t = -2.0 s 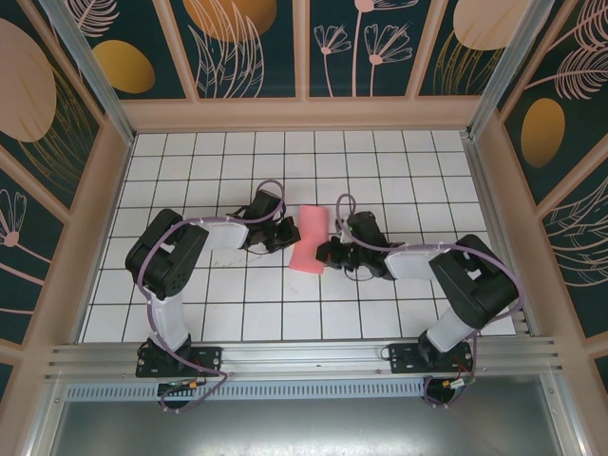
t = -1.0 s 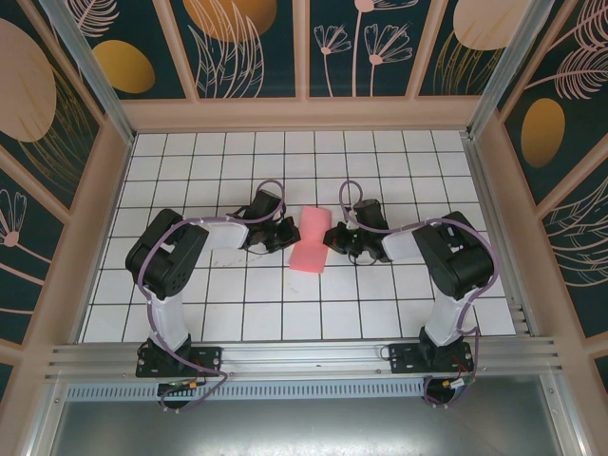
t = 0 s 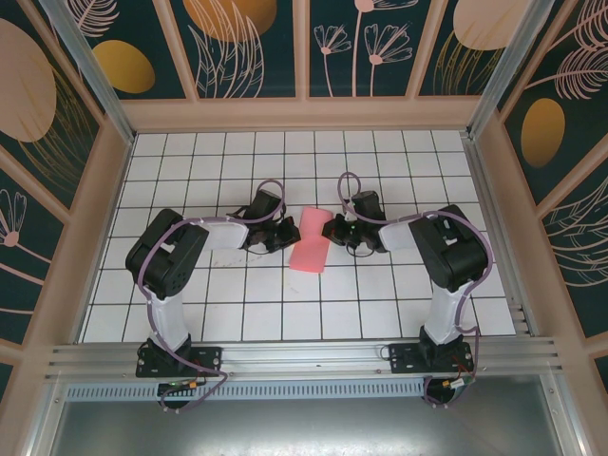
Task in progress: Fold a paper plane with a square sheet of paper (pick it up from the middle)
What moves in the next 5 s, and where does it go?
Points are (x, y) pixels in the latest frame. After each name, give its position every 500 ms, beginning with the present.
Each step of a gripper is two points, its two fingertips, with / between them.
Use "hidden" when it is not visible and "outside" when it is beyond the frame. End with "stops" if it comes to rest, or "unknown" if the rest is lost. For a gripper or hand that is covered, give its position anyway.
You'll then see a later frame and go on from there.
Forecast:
robot's right gripper: (322, 233)/(322, 233) (324, 221)/(325, 221) (326, 225)/(326, 225) (329, 220)/(329, 220) (329, 211)/(330, 212) (331, 214)/(332, 215) (331, 210)/(332, 210) (331, 216)/(331, 216) (330, 210)/(330, 211) (320, 243)/(321, 243) (319, 243)/(320, 244)

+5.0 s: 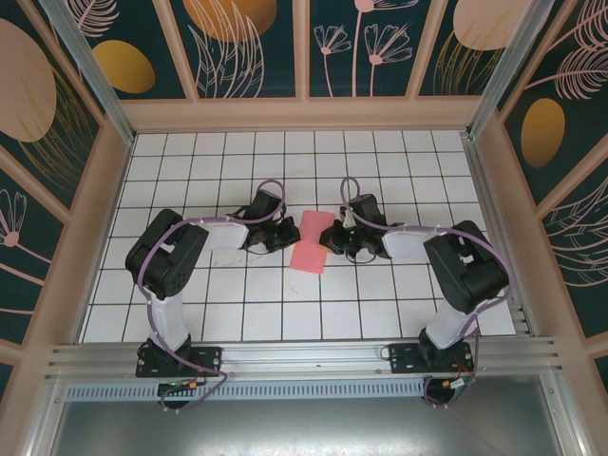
robot's left gripper: (298, 240)/(299, 239) (298, 240)/(299, 239) (298, 240)/(299, 240) (298, 240)/(298, 240) (296, 243)/(296, 243) (273, 235)/(283, 229) (283, 241)/(294, 233) (289, 243)/(300, 234) (292, 243)/(302, 235) (297, 241)/(305, 235) (301, 239)/(306, 235)
robot's right gripper: (319, 243)/(319, 243) (315, 269)/(316, 270) (325, 228)/(326, 229) (329, 217)/(330, 217) (321, 215)/(322, 216) (318, 213)/(322, 215) (323, 236)/(326, 237) (324, 237)/(326, 238) (326, 244)/(328, 245) stops

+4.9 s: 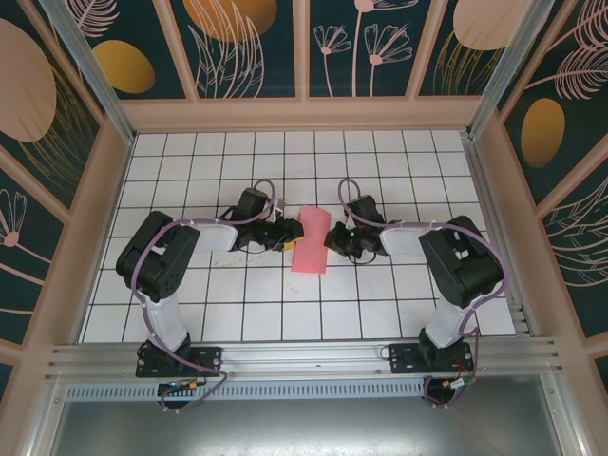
robot's left gripper: (299, 241)/(305, 235) (304, 237)/(304, 237) (299, 242)/(300, 242) (300, 241)/(300, 241) (300, 241)/(300, 241) (290, 237)/(300, 231) (266, 240)/(278, 231) (285, 244)/(297, 235) (290, 246)/(302, 237) (298, 244)/(308, 237) (303, 241)/(306, 238)
robot's right gripper: (326, 244)/(328, 245) (331, 227)/(341, 232) (302, 252)/(317, 246) (280, 271)/(295, 261) (290, 270)/(298, 264) (299, 260)/(300, 260) (311, 252)/(311, 252) (323, 244)/(328, 245) (326, 249)/(330, 251) (323, 245)/(330, 249) (294, 255)/(311, 252)

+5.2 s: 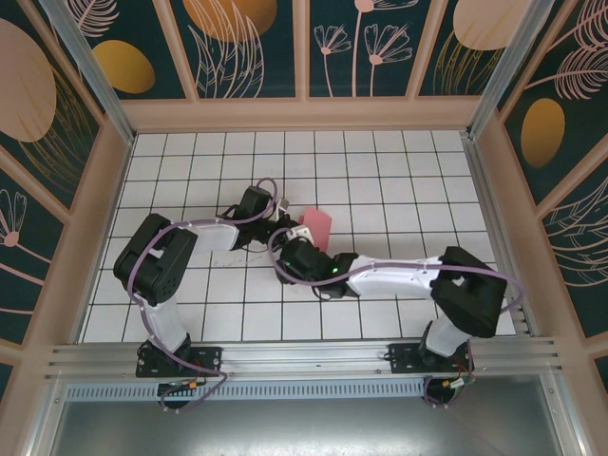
robot's left gripper: (304, 239)/(306, 237) (304, 239)/(306, 237) (303, 238)/(307, 235) (277, 233)/(288, 226) (291, 249)/(297, 245) (301, 260)/(306, 258) (295, 262)/(299, 261) (288, 260)/(292, 259) stops
robot's right gripper: (283, 264)/(304, 257) (293, 265)/(310, 258) (305, 257)/(306, 257) (316, 252)/(317, 252) (322, 248)/(322, 248) (320, 251)/(320, 251) (320, 254)/(320, 254) (316, 250)/(316, 250) stops

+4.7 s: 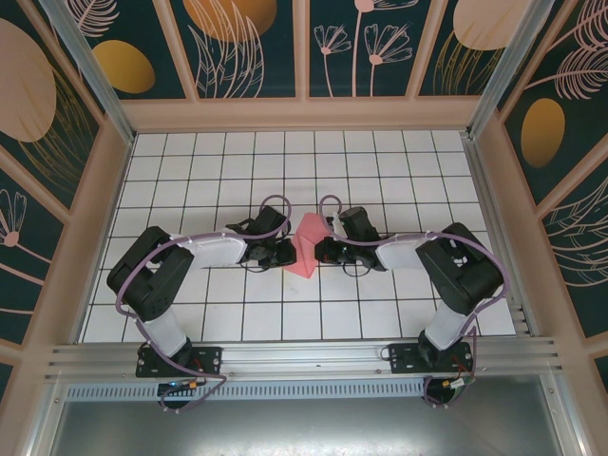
robot's left gripper: (288, 260)/(292, 259) (288, 260)/(293, 259) (288, 260)/(293, 259) (288, 260)/(293, 259) (288, 260)/(293, 259) (288, 260)/(293, 259) (288, 260)/(292, 259) (288, 260)/(293, 259) (288, 233)/(289, 232) (302, 233)/(303, 233) (304, 239)/(305, 238)

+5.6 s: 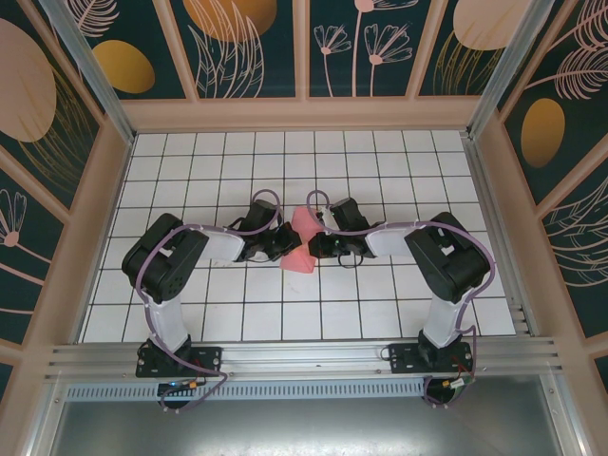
robot's right gripper: (310, 250)/(312, 249) (314, 236)/(326, 237) (298, 249)/(299, 249) (300, 253)/(300, 253) (300, 254)/(300, 254) (303, 260)/(304, 260) (303, 258)/(304, 258) (305, 261)/(306, 261) (308, 263)/(309, 263) (302, 256)/(303, 256) (303, 263)/(304, 263)

